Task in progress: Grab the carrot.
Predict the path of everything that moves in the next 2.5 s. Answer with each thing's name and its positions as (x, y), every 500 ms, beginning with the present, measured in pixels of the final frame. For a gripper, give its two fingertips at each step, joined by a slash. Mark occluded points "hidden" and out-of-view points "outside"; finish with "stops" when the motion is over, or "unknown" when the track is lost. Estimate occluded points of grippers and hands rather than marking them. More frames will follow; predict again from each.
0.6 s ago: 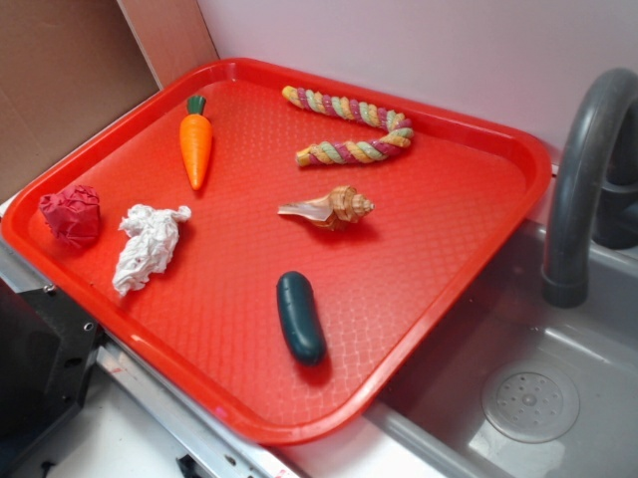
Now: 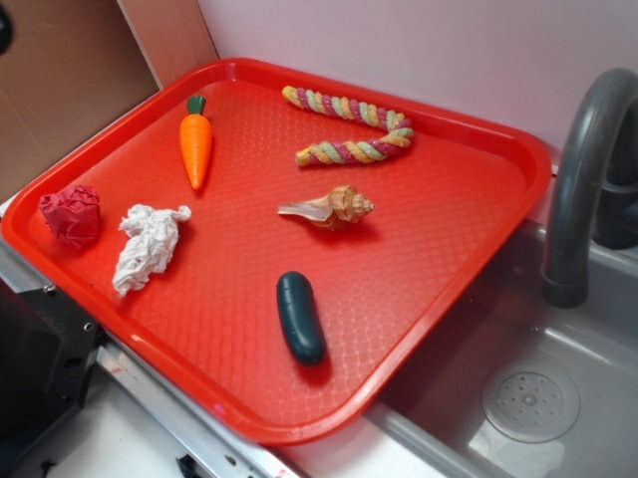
orange toy carrot: (196, 141) (196, 141) (196, 141) (199, 140) (214, 133) (221, 138)
robot's right gripper: outside/(8, 28) (74, 53)/(145, 37) (165, 96)/(231, 86) (182, 132)/(243, 127) (202, 151)/(255, 148) (210, 153)/(247, 152)

